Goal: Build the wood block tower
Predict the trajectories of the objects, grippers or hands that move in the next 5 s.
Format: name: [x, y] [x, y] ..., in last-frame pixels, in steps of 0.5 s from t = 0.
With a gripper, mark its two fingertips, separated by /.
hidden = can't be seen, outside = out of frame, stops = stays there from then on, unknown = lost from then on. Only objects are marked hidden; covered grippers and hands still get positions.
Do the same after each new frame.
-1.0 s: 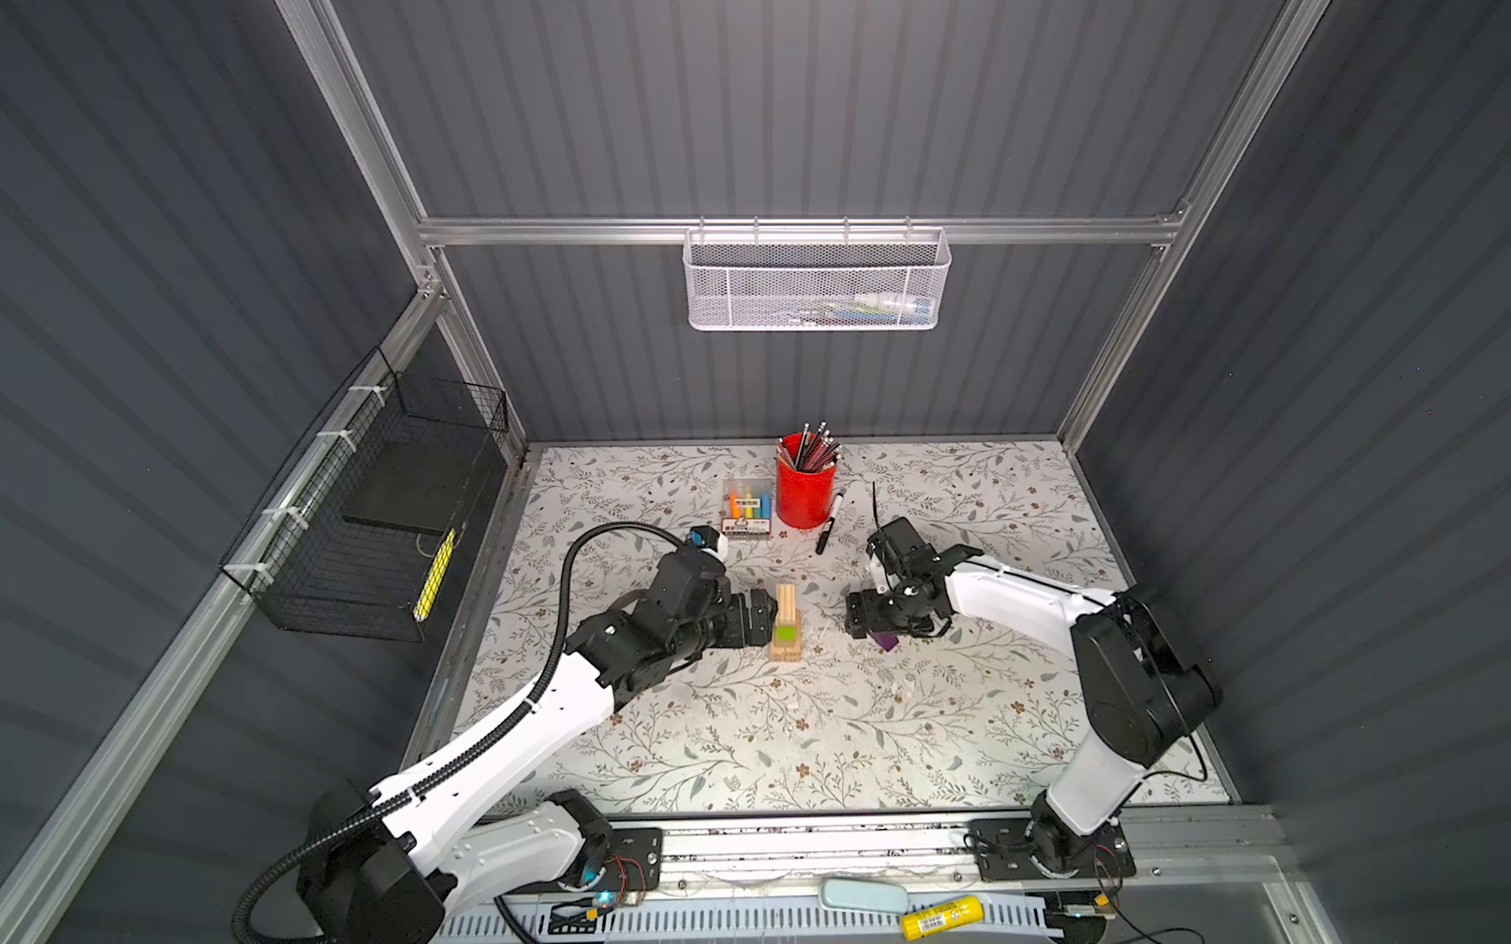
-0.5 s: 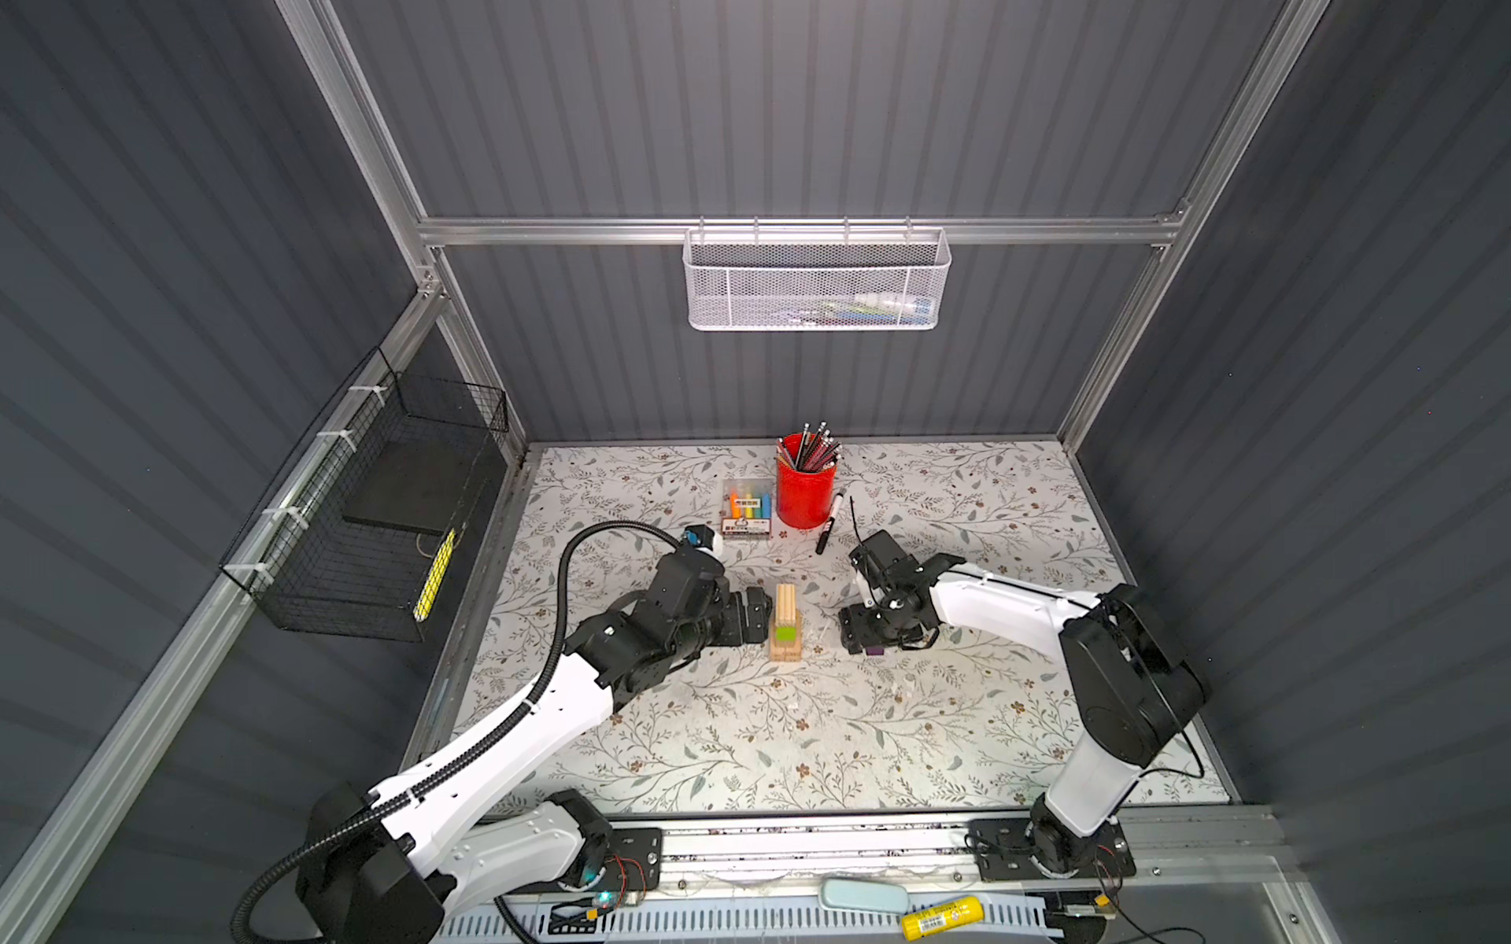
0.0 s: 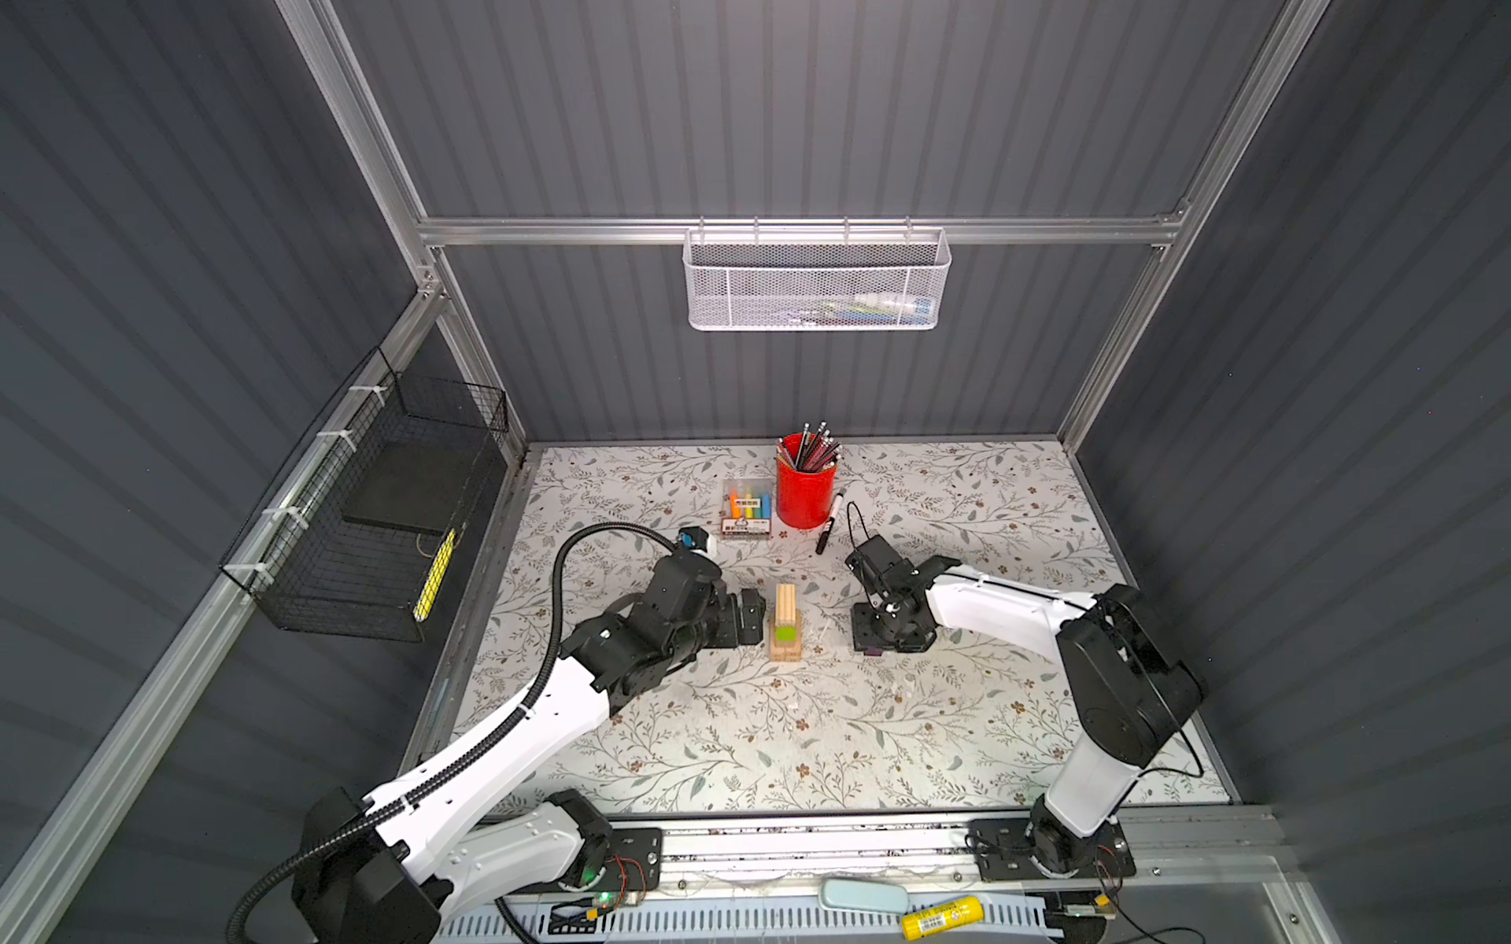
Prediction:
purple wood block: hidden hidden [874, 642] [852, 621] [824, 595] [793, 595] stops
robot's left gripper: [703, 606]/[763, 604] [699, 606]/[760, 604] [696, 606]/[758, 604] [686, 609]/[749, 605] [660, 627]/[724, 619] [640, 640]/[704, 627] stops
robot's right gripper: [855, 641]/[888, 641] [859, 639]/[883, 641] [862, 636]/[880, 636] [860, 611]/[879, 613] [818, 583]/[838, 584] [786, 586]/[806, 586] [776, 596]/[796, 596] stops

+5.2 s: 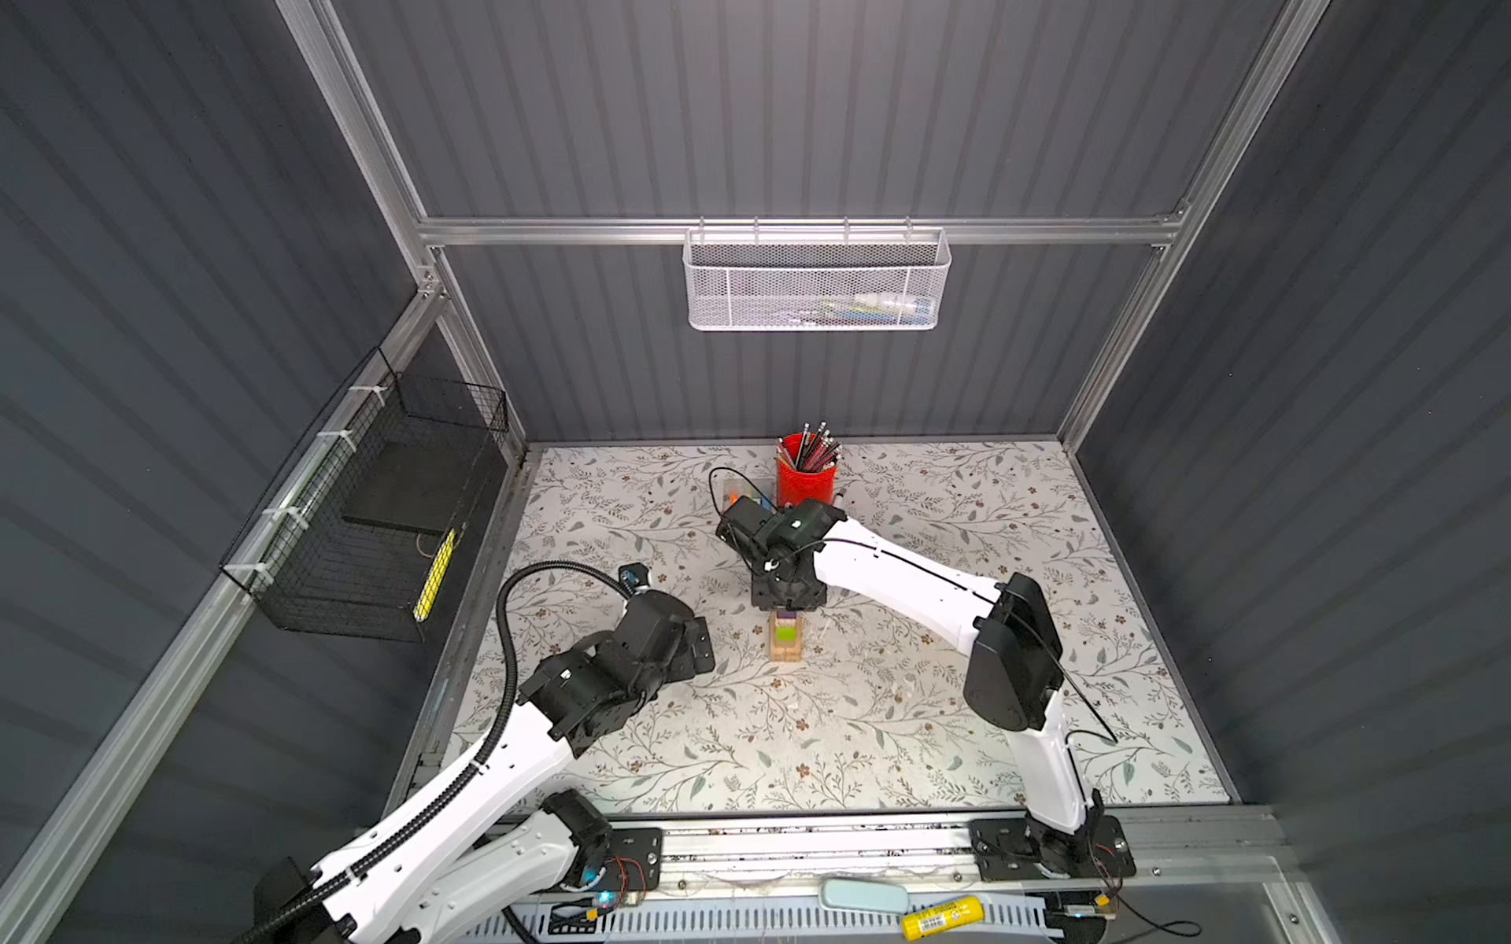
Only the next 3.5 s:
robot's left gripper: [639, 644]/[704, 632] [640, 645]/[704, 632] [640, 645]/[705, 633] [640, 644]/[705, 632] [607, 600]/[672, 585] [546, 618]/[603, 600] [578, 579]/[634, 571] [578, 574]/[633, 566]
robot's right gripper: [773, 599]/[797, 600] [775, 597]/[796, 598] [771, 595]/[796, 596] [770, 594]/[809, 595] [936, 556]/[1003, 573] [1008, 595]/[1069, 616] [980, 562]/[1036, 568] [980, 555]/[1037, 560]

